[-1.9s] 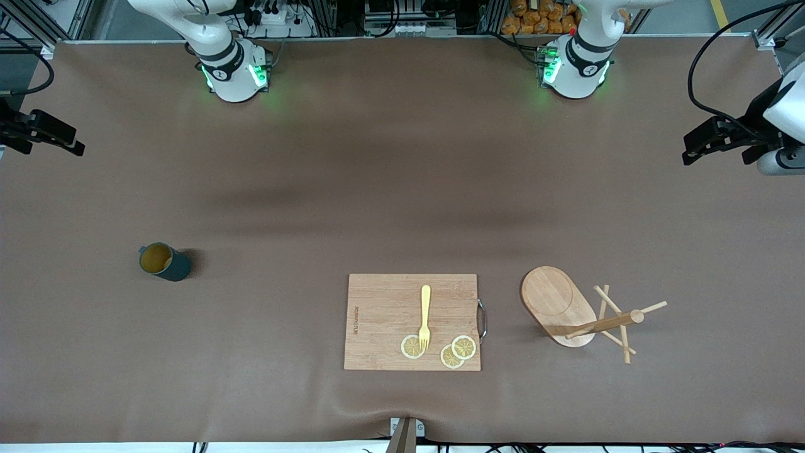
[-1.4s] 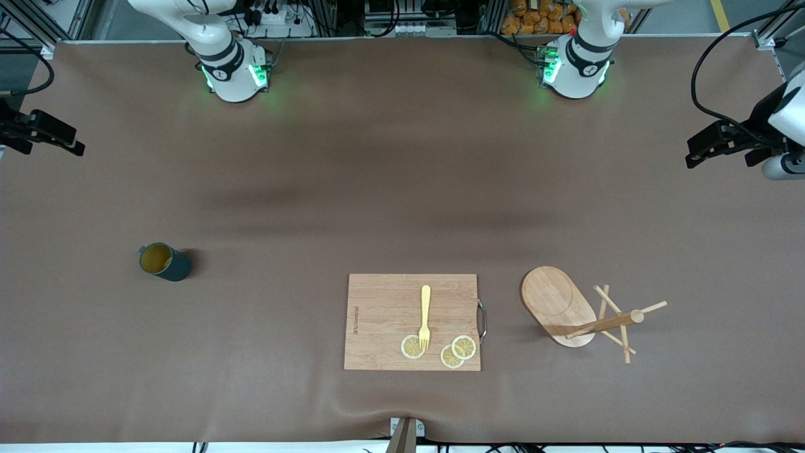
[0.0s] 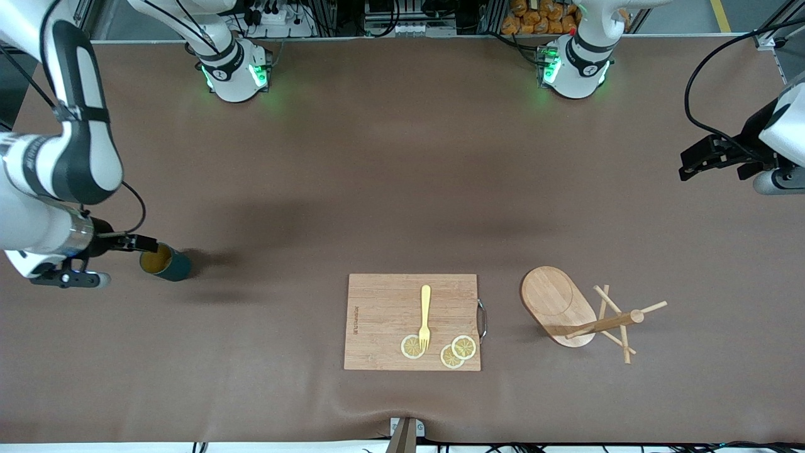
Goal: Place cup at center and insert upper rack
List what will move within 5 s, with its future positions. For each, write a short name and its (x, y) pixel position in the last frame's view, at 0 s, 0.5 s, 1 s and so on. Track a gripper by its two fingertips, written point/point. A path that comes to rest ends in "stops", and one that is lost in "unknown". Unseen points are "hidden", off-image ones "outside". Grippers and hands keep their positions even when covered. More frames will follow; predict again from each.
dark teal mug: (165, 262) (165, 262) (167, 262) (173, 262) (184, 261) (195, 261) (254, 246) hidden hidden hidden hidden
robot's right gripper: (114, 246)/(153, 248) (139, 255)/(174, 257) (153, 261)/(188, 262) (162, 260)/(192, 261) (179, 255)/(181, 255) (190, 257)/(192, 257) (259, 249)/(261, 249) (325, 221)/(327, 221) (372, 191)/(373, 192) (398, 167)/(400, 167) (404, 161)/(405, 161)

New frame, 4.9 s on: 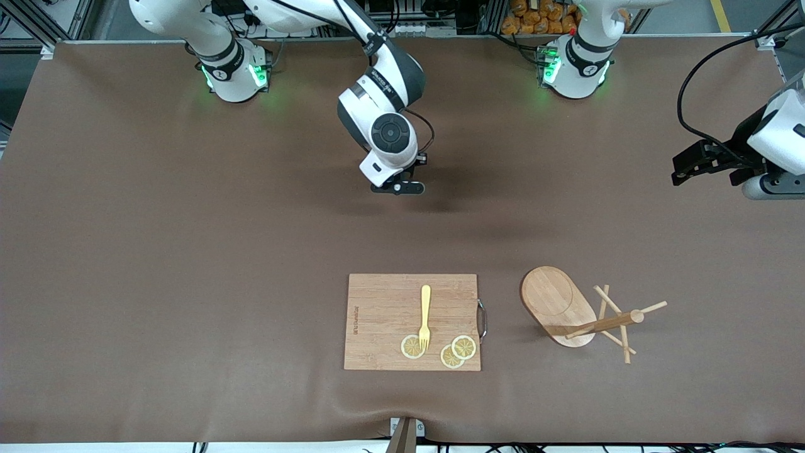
robot's left gripper: (675, 182)/(729, 181) (675, 183)/(729, 183) (666, 184)/(719, 185) (667, 185)/(720, 186) (667, 185)/(720, 186) (652, 184)/(704, 184) (611, 180)/(661, 172) (550, 178)/(597, 166) (497, 181)/(541, 167) (426, 181)/(467, 167) (368, 174)/(403, 158)
robot's right gripper: (402, 163)/(404, 163) (405, 160)/(406, 160) (407, 159)/(408, 159) (407, 159)/(409, 159) (398, 162)/(422, 162) (389, 172)/(424, 171) (296, 183)/(338, 179) (178, 188)/(225, 184) (86, 194)/(133, 188) (39, 193)/(88, 187) (11, 182)/(66, 178)

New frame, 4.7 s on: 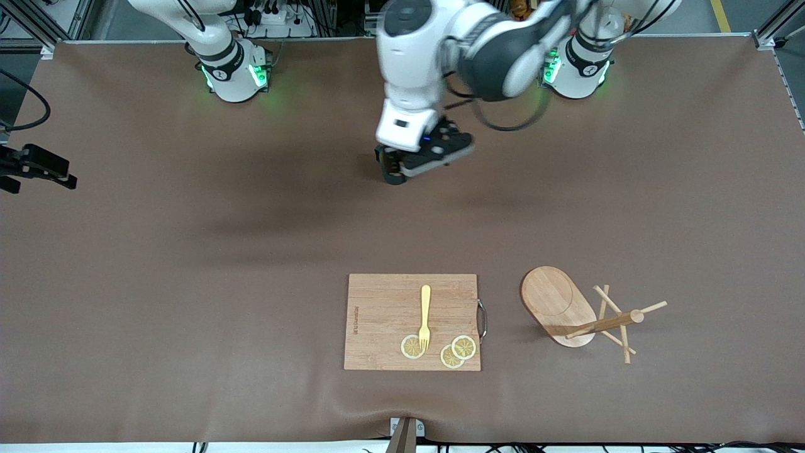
robot's left gripper: (405, 178)/(444, 163) (361, 172)/(395, 156) (352, 160)/(381, 144) (358, 149)/(383, 129) (362, 155)/(384, 134) (366, 159)/(384, 139) (371, 156)/(384, 141) (374, 155)/(383, 143) (377, 155)/(382, 149) (375, 157)/(378, 152) (373, 165)/(375, 158)
robot's right gripper: (21, 189)/(74, 185) (9, 177)/(64, 173) (7, 171)/(63, 167) (4, 170)/(60, 168) (7, 172)/(62, 169) (7, 172)/(62, 169) (18, 176)/(70, 172) stops

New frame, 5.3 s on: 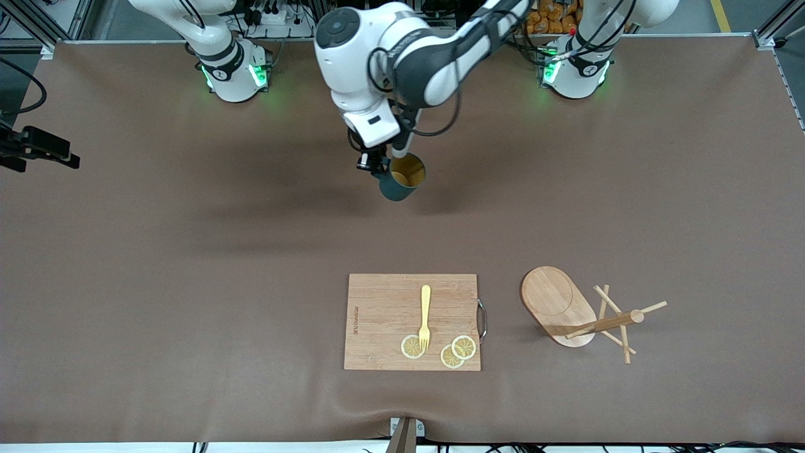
dark teal mug: (401, 177) (428, 200) (471, 224) (522, 247) (554, 254) (558, 251) (572, 263) (568, 271) (572, 279) (576, 286) (579, 286)
robot's left gripper: (379, 169)/(381, 162) (406, 192)/(408, 183) (452, 214)/(454, 204) (512, 241)/(514, 231) (552, 244)/(553, 234) (559, 240)/(561, 230) (582, 252)/(583, 242) (577, 262)/(578, 252) (584, 271)/(584, 262) (589, 277)/(588, 268) (595, 276)/(594, 267)

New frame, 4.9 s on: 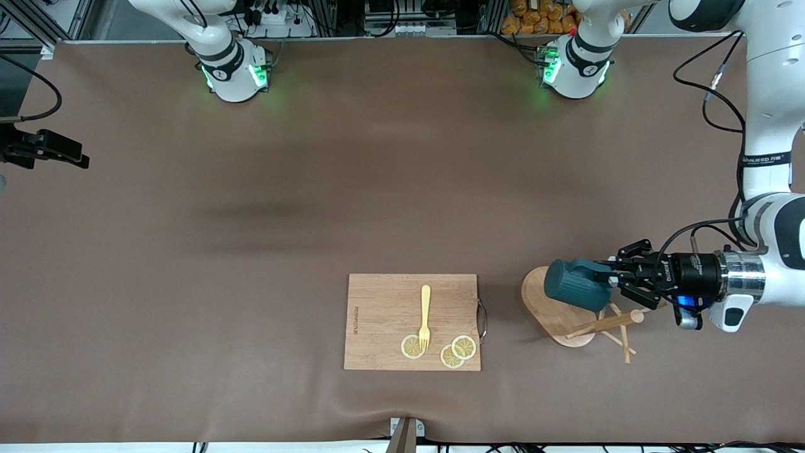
dark teal mug: (579, 286) (580, 288) (586, 288) (589, 288) (590, 290) stops
robot's left gripper: (593, 276)/(593, 267) (594, 279)/(593, 270) (601, 279)/(600, 270) (608, 279)/(606, 270) (609, 277)/(607, 269) (608, 280)/(606, 272) stops
robot's right gripper: (35, 164)/(86, 163) (37, 164)/(87, 163) (38, 164)/(89, 163) (40, 164)/(91, 163) (41, 164)/(91, 163) (38, 169)/(89, 168) (42, 169)/(92, 169) (46, 169)/(96, 169) stops

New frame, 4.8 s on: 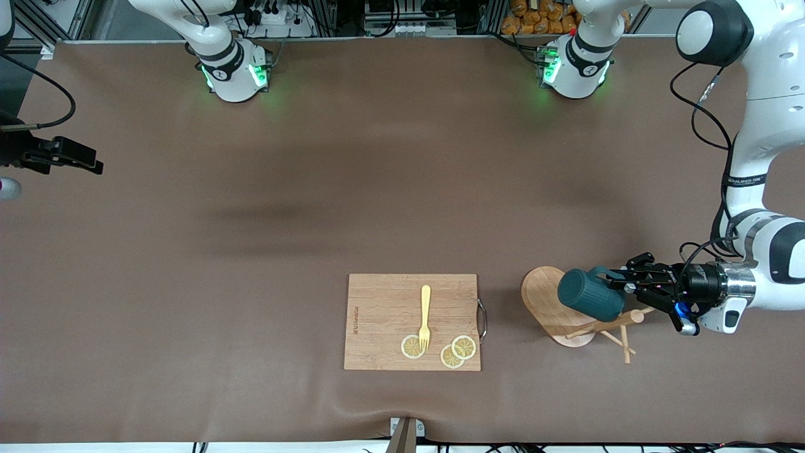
robot's left gripper: (611, 283)/(608, 276) (611, 286)/(607, 274) (630, 296)/(614, 262) (658, 290)/(638, 255) (687, 275)/(663, 239) (716, 247)/(687, 215) (690, 216)/(677, 190) (639, 205)/(652, 184) (632, 194)/(671, 180) (651, 183)/(700, 171) (669, 165)/(720, 158)
robot's right gripper: (51, 169)/(100, 169) (51, 169)/(100, 169) (51, 169)/(100, 169) (51, 169)/(100, 169) (50, 170)/(99, 170) (45, 169)/(95, 170) (40, 169)/(90, 170) (34, 172)/(85, 173) (39, 167)/(88, 171) (47, 165)/(96, 170) (47, 165)/(96, 170)

